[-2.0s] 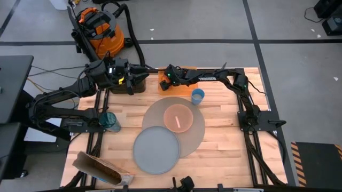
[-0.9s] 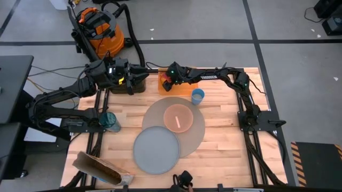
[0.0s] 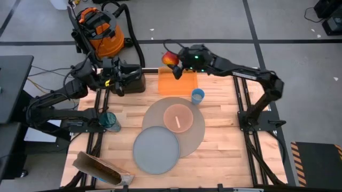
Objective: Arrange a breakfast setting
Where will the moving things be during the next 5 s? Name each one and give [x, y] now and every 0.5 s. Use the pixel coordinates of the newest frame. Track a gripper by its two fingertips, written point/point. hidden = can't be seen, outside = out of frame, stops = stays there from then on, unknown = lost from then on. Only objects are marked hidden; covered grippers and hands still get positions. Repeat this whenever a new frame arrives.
red apple: [170, 59] [166, 70] [164, 77] [164, 81] [164, 81] [163, 84] [158, 88] [156, 101] [154, 106] stops
robot's left gripper: [140, 67]/[140, 73] [146, 63]/[146, 70] [155, 67]/[153, 77] [159, 70]/[158, 77] [159, 73]/[159, 75] [159, 76]/[159, 77] [157, 82]/[157, 82] [157, 95]/[157, 96] [156, 101]/[156, 102] [159, 105]/[159, 105] [158, 102]/[159, 105]
robot's right gripper: [168, 65]/[174, 58] [166, 77]/[169, 67] [166, 85]/[165, 73] [165, 89]/[165, 76] [165, 88]/[165, 76] [165, 89]/[165, 74] [175, 84]/[174, 67] [177, 86]/[176, 67] [173, 82]/[174, 64] [167, 83]/[169, 66] [166, 86]/[168, 70]

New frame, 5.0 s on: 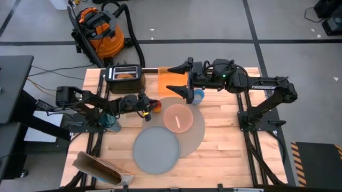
robot's left gripper: [158, 102]/[159, 105] [158, 99]/[159, 105] [154, 98]/[156, 104] [153, 95]/[155, 102] [138, 80]/[142, 88] [127, 76]/[131, 84] [125, 74]/[129, 81] [120, 76]/[124, 84] [119, 69]/[122, 75] stops
robot's right gripper: [166, 86]/[168, 70] [166, 87]/[167, 71] [167, 89]/[167, 72] [167, 89]/[167, 72] [170, 98]/[168, 80] [173, 102]/[171, 86] [174, 106]/[173, 91] [175, 105]/[176, 90] [175, 103]/[176, 88] stops

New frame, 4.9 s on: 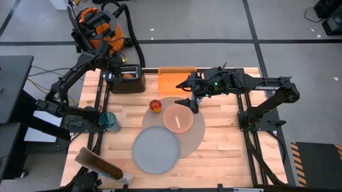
bagel half: [125, 77] [125, 77] [125, 77] [125, 77] [125, 73] [131, 81] [140, 99] [148, 118] [156, 137] [160, 145] [160, 146]
robot's left gripper: [121, 70]/[124, 76] [122, 73]/[124, 78] [123, 77]/[124, 79] [122, 76]/[122, 77] [121, 76]/[121, 76] [126, 79]/[126, 80] [140, 102]/[140, 103] [152, 131]/[151, 132] [156, 147]/[155, 147] [154, 147]/[152, 148] [152, 146]/[149, 148]
robot's right gripper: [175, 102]/[176, 88] [175, 102]/[176, 88] [175, 102]/[176, 88] [175, 102]/[176, 88] [175, 102]/[176, 87] [175, 101]/[176, 86] [173, 98]/[176, 83] [180, 124]/[181, 109] [177, 143]/[178, 128] [174, 149]/[175, 134] [175, 153]/[175, 137]

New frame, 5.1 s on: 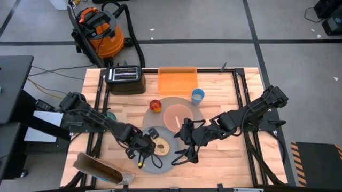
Cheerios cereal box: [103, 170] [103, 170] [103, 170] [103, 170] [104, 169] [104, 174] [120, 159] [131, 133] [134, 127] [132, 118] [134, 110]
robot's left gripper: [150, 145]/[148, 147] [139, 141]/[135, 149] [113, 156]/[106, 165] [103, 161]/[98, 170] [107, 159]/[104, 163] [102, 167]/[102, 167] [104, 150]/[104, 150] [111, 126]/[111, 126] [111, 117]/[111, 117] [110, 110]/[110, 110] [111, 105]/[111, 105]
robot's right gripper: [175, 153]/[174, 137] [173, 147]/[172, 132] [173, 146]/[172, 131] [172, 143]/[172, 128] [171, 142]/[172, 127] [173, 142]/[172, 126] [179, 145]/[181, 131] [165, 151]/[164, 135] [165, 152]/[161, 135] [163, 143]/[159, 124] [163, 117]/[162, 102]

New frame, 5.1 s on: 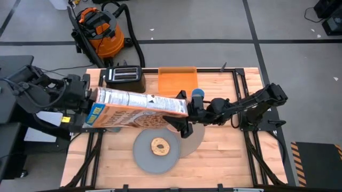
Cheerios cereal box: [135, 109] [137, 105] [152, 100] [174, 95] [196, 91] [209, 105] [208, 110] [198, 110] [197, 107] [195, 106] [193, 107]
robot's left gripper: [113, 104]/[113, 104] [116, 101]/[116, 102] [108, 94]/[107, 103] [110, 79]/[112, 88] [131, 66]/[137, 73] [144, 58]/[150, 65] [152, 67]/[158, 75] [152, 68]/[157, 75] [152, 69]/[157, 76] [152, 69]/[157, 76] [152, 72]/[157, 79]
robot's right gripper: [163, 116]/[162, 101] [164, 110]/[163, 100] [169, 111]/[168, 102] [201, 102]/[199, 94] [217, 94]/[215, 87] [227, 102]/[224, 96] [224, 108]/[223, 101] [214, 109]/[213, 102] [214, 106]/[213, 98] [214, 106]/[212, 98] [209, 107]/[207, 99]

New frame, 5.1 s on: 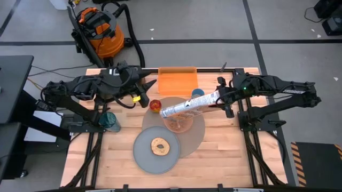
Cheerios cereal box: [192, 107] [193, 106] [193, 106] [195, 106] [196, 105] [193, 107] [197, 105] [195, 106] [196, 107] [201, 107] [206, 107]
robot's right gripper: [209, 107]/[207, 99] [208, 107]/[206, 99] [208, 108]/[207, 99] [212, 107]/[210, 99] [213, 106]/[211, 98] [209, 107]/[208, 99] [214, 107]/[212, 98] [213, 106]/[211, 98] [208, 107]/[207, 100] [215, 104]/[214, 96] [223, 105]/[222, 98]

